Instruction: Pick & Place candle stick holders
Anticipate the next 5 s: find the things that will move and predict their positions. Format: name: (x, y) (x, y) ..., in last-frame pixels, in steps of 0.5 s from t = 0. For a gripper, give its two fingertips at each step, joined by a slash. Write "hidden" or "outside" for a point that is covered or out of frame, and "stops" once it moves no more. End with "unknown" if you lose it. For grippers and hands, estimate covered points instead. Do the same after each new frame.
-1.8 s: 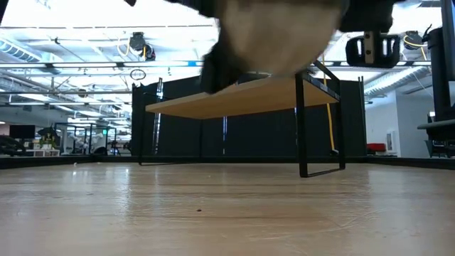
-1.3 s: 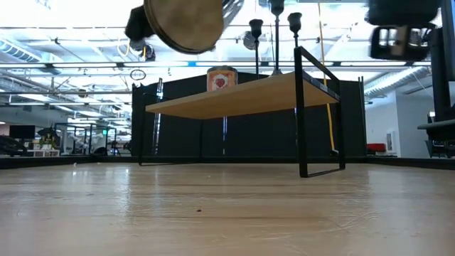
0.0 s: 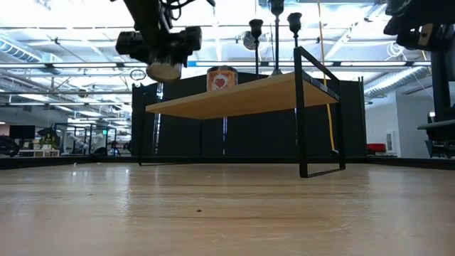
large ribbed silver candle holder: (166, 63) (172, 70) (183, 64) (191, 71) (193, 76) (197, 79) stops
robot's left gripper: (159, 66)/(186, 64) (163, 77)/(190, 72) (179, 68)/(205, 61) (187, 76)/(214, 69) (189, 83)/(215, 77) (190, 87)/(217, 81) (195, 93)/(223, 87) (195, 89)/(223, 84) (194, 89)/(223, 83) (194, 89)/(222, 83) (193, 84)/(222, 77)
robot's right gripper: (391, 15)/(390, 29) (386, 21)/(385, 35) (386, 33)/(386, 44) (376, 39)/(376, 50) stops

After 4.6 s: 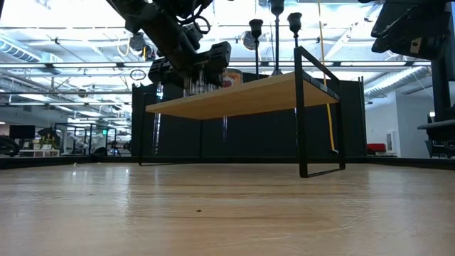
robot's left gripper: (193, 89)/(223, 83) (193, 82)/(221, 76) (193, 64)/(220, 56) (190, 24)/(212, 2) outside outside outside outside outside outside outside
robot's right gripper: (375, 37)/(376, 48) (374, 36)/(375, 47) (374, 35)/(375, 46) (407, 25)/(405, 38) outside outside outside outside outside outside outside

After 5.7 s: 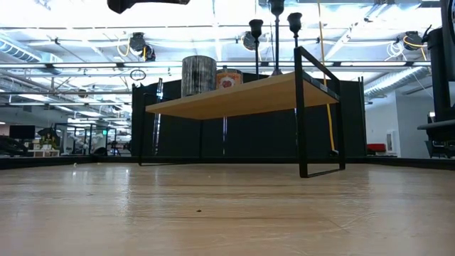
small ribbed silver candle holder: hidden hidden hidden hidden (384, 7) hidden hidden hidden hidden (211, 3) (181, 11)
robot's left gripper: outside outside (249, 26)/outside (270, 18)/outside (275, 7)/outside (281, 1)/outside outside (277, 1)/outside (276, 6)/outside (276, 16)/outside (240, 54)/outside
robot's right gripper: outside outside outside (448, 27)/(448, 27) outside outside outside outside outside outside outside

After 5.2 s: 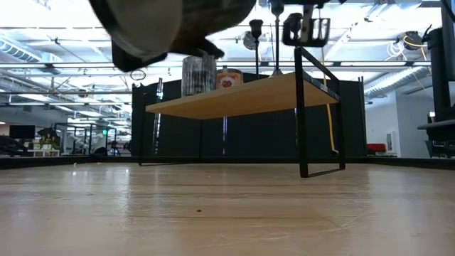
small ribbed silver candle holder: (169, 14) (157, 4) (154, 14) (177, 43) (182, 65) (187, 73) (191, 81) (191, 86) stops
robot's left gripper: (225, 50)/outside (183, 10)/outside (158, 13)/(183, 3) (178, 45)/(197, 39) (186, 67)/(201, 58) (193, 78)/(204, 69) (200, 84)/(211, 74) (199, 89)/(210, 78) (197, 90)/(210, 77) (200, 75)/(211, 59) (182, 80)/(196, 68)
robot's right gripper: outside outside/(368, 1) (380, 18)/(380, 18) (392, 54)/(392, 54) (395, 59)/(395, 59) (391, 65)/(391, 65) (387, 65)/(387, 65) (378, 68)/(378, 68) (381, 67)/(381, 67) stops

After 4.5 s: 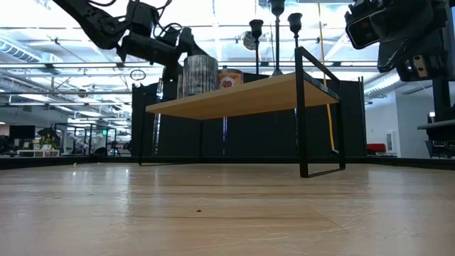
robot's left gripper: (200, 75)/(211, 59) (182, 80)/(196, 68) (173, 94)/(185, 87) (182, 93)/(187, 90) (192, 88)/(192, 88) (192, 87)/(193, 86) (178, 35)/(179, 34) outside (169, 3)/outside outside (146, 7)/(144, 2)
robot's right gripper: (381, 67)/(381, 67) (382, 66)/(382, 66) (380, 65)/(380, 65) (380, 66)/(380, 66) (380, 66)/(380, 66) (380, 66)/(380, 66) (371, 61)/(371, 61) (370, 6)/(370, 6) outside outside outside

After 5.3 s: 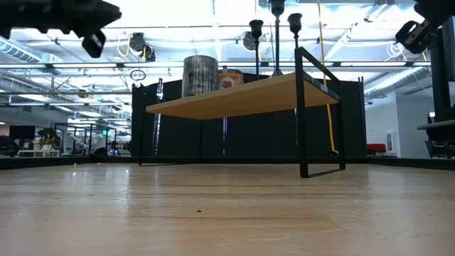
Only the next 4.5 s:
robot's left gripper: (122, 13)/(120, 9) (105, 21)/(102, 17) (104, 28)/(101, 24) (104, 41)/(101, 37) (112, 64)/(111, 62) (112, 68)/(110, 66) stops
robot's right gripper: outside outside outside (424, 27)/(424, 27) (411, 36)/(411, 36) (407, 37)/(407, 37) (407, 38)/(407, 38) (407, 42)/(407, 42) (407, 39)/(407, 39) (407, 38)/(407, 38)

